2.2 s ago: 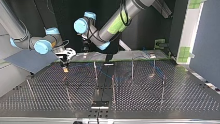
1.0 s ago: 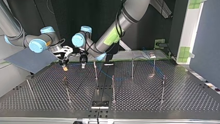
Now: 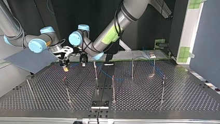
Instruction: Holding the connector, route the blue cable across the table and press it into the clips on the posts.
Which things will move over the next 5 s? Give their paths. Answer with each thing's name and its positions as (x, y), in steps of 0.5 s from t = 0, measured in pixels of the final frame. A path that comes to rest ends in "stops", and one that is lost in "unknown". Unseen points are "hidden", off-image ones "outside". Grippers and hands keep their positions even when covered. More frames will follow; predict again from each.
blue cable with connector: (125, 69) (123, 69) (121, 69) (119, 69) stops
robot's left gripper: (84, 66) (82, 68) (80, 69) (79, 71) (80, 77) (85, 85) (82, 84) (81, 81) (78, 74) (65, 64) (74, 66)
robot's right gripper: (68, 67) (64, 74) (58, 78) (52, 82) (50, 83) (49, 85) stops

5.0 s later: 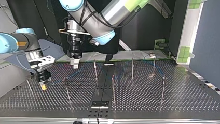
robot's left gripper: (74, 66) (87, 63) (102, 61) (112, 60) (111, 51) (115, 43) stops

